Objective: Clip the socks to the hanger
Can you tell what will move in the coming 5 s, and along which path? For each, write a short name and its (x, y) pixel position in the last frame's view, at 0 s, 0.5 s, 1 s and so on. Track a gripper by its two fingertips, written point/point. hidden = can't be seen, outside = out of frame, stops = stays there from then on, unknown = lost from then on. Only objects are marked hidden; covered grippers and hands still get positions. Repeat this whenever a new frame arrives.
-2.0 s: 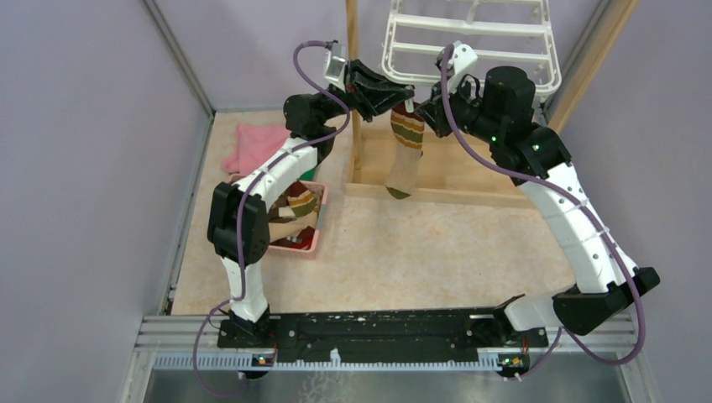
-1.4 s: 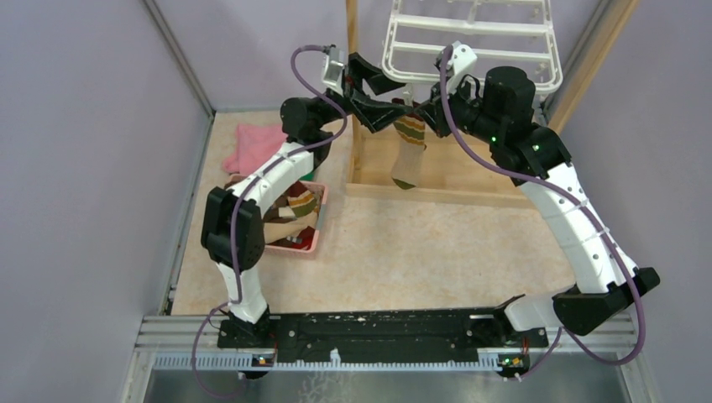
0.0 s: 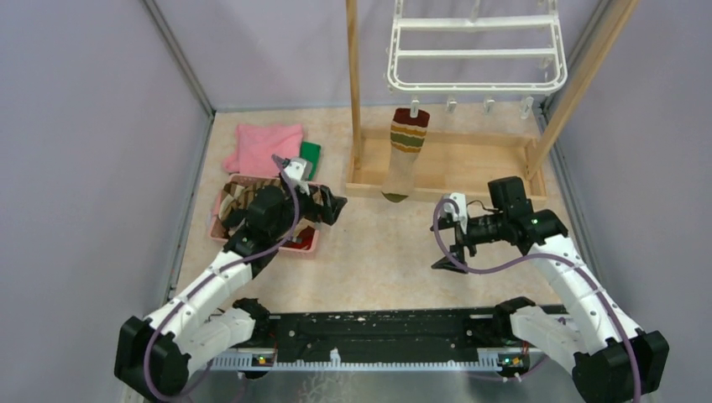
beige sock with striped cuff: (293, 215) (293, 215) (293, 218) (293, 211) (312, 196) (352, 197) (381, 213) (418, 227) (452, 246) (446, 245) (440, 242)
robot's left gripper: (318, 188)/(345, 199) (305, 199)/(316, 205) (295, 219)/(306, 228) (300, 218)/(300, 218) (311, 177)/(311, 177) (369, 194)/(369, 194) (403, 209)/(403, 209) (404, 219)/(403, 230) (404, 222)/(401, 247) (415, 239)/(409, 256) (432, 231)/(427, 241)
robot's right gripper: (431, 264)/(430, 229) (434, 257)/(437, 222) (434, 255)/(438, 221) (434, 254)/(439, 220) (431, 258)/(433, 223) (422, 259)/(418, 225) (417, 226)/(416, 209) (430, 214)/(430, 213) (457, 217)/(457, 217) (442, 232)/(442, 232) (437, 237)/(437, 236)

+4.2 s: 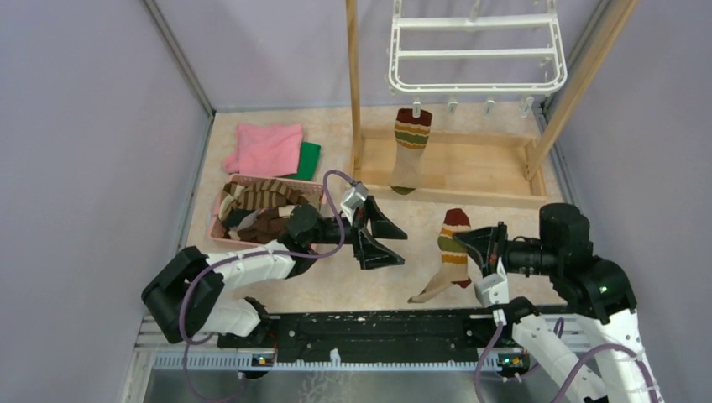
beige sock with striped cuff: (449, 258) (443, 234) (438, 249) (433, 265) (413, 263) (399, 259) (406, 257) (416, 257) (427, 255) (440, 238) (451, 222)
robot's left gripper: (407, 236)/(405, 259) (424, 243)/(419, 254) (433, 229)/(432, 236) (435, 233)/(435, 233) (402, 243)/(402, 243) (401, 241)/(401, 241) (405, 239)/(405, 239) (407, 237)/(407, 241) (391, 219)/(396, 249) (415, 182)/(422, 213) (435, 148)/(447, 184)
robot's right gripper: (452, 236)/(452, 235) (440, 231)/(439, 231) (436, 240)/(436, 239) (434, 245)/(433, 244) (433, 250)/(429, 214) (420, 254)/(415, 222) (416, 246)/(414, 224) (416, 236)/(416, 235) (438, 226)/(438, 225) (454, 199)/(454, 198) (464, 190)/(464, 189)

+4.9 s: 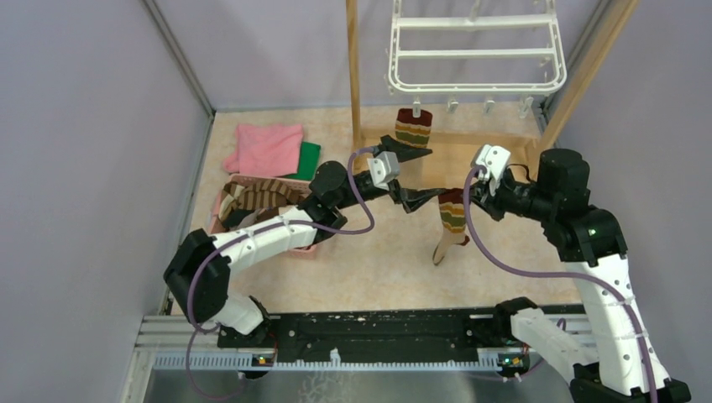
beige sock with striped cuff: (451, 223) (451, 217) (452, 212) (452, 211) (452, 208) (452, 208) (452, 207) (452, 208) (452, 209) (449, 217) (446, 224)
robot's left gripper: (432, 153)/(444, 188) (441, 126)/(456, 157) (441, 106)/(459, 132) (445, 100)/(463, 122) (448, 94)/(466, 115) (447, 90)/(467, 112) (450, 89)/(469, 111) (451, 90)/(471, 113) (443, 105)/(463, 126) (425, 122)/(444, 146) (395, 156)/(408, 187)

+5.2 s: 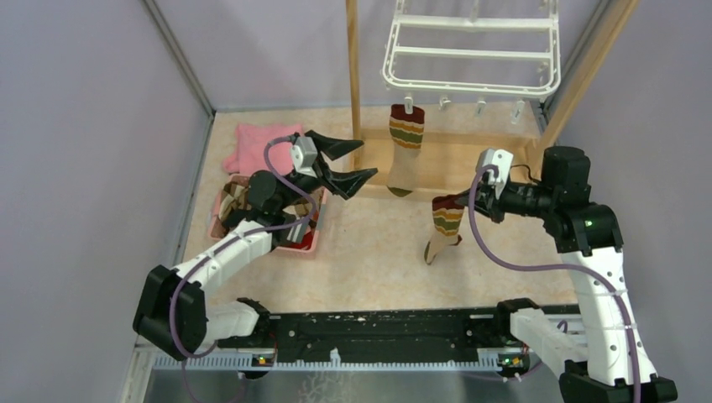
beige sock with striped cuff: (445, 226) (442, 228) (437, 230) (435, 229) (433, 228) (420, 228) (408, 218) stops
robot's left gripper: (364, 143)/(378, 169) (405, 186)/(404, 218) (425, 197)/(426, 224) (430, 200)/(432, 218) (432, 208)/(432, 208) (419, 207)/(419, 207) (409, 202)/(409, 202) stops
robot's right gripper: (456, 197)/(456, 196) (453, 201)/(453, 201) (448, 202)/(448, 201) (447, 202)/(447, 202) (446, 204)/(447, 201) (447, 197)/(461, 164) (432, 159)/(449, 135) (431, 129)/(453, 108) (430, 114)/(454, 95) (424, 105)/(446, 90) (428, 99)/(450, 85)

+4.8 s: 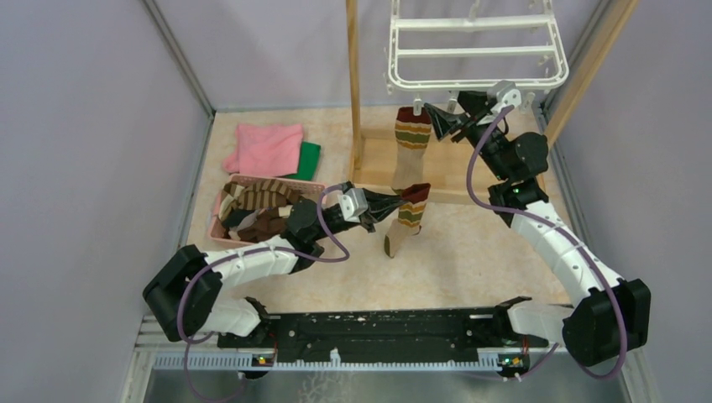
beige sock with striped cuff: (408, 217) (409, 216) (410, 217) (414, 207) (414, 194) (420, 182) (427, 172) (428, 169) (429, 166) stops
robot's left gripper: (408, 198)/(408, 198) (409, 197)/(409, 197) (410, 198)/(410, 198) (412, 191)/(412, 191) (417, 171)/(417, 171) (421, 153)/(421, 153) (428, 145)/(428, 145) (428, 145)/(428, 145) (428, 138)/(428, 138) (428, 135)/(428, 135) (428, 131)/(428, 131)
robot's right gripper: (426, 102)/(448, 87) (433, 96)/(453, 83) (441, 92)/(449, 87) (439, 94)/(444, 90) stops

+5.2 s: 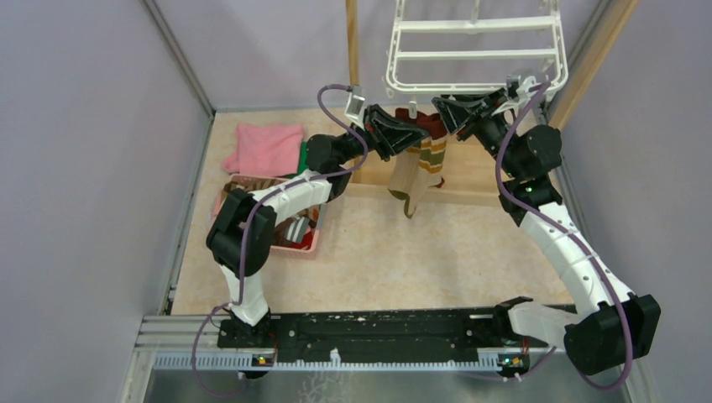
beige sock with striped cuff: (428, 163) (429, 165) (445, 151) (441, 154) (442, 155) (447, 154) stops
robot's left gripper: (429, 130)/(429, 130) (429, 127)/(429, 131) (411, 138)/(416, 155) (378, 174)/(390, 198) (336, 196)/(360, 213) (330, 206)/(354, 218) (310, 198)/(339, 211) (280, 203)/(311, 211) (263, 203)/(294, 207) (262, 195)/(292, 198) (261, 190)/(291, 192)
robot's right gripper: (434, 98)/(440, 94) (426, 112)/(442, 101) (440, 139)/(463, 119) (446, 179)/(473, 156) (447, 233)/(468, 208) (450, 236)/(473, 212) (455, 223)/(481, 203) (463, 205)/(493, 191) (462, 204)/(493, 190) (461, 206)/(490, 192) (460, 209)/(489, 195)

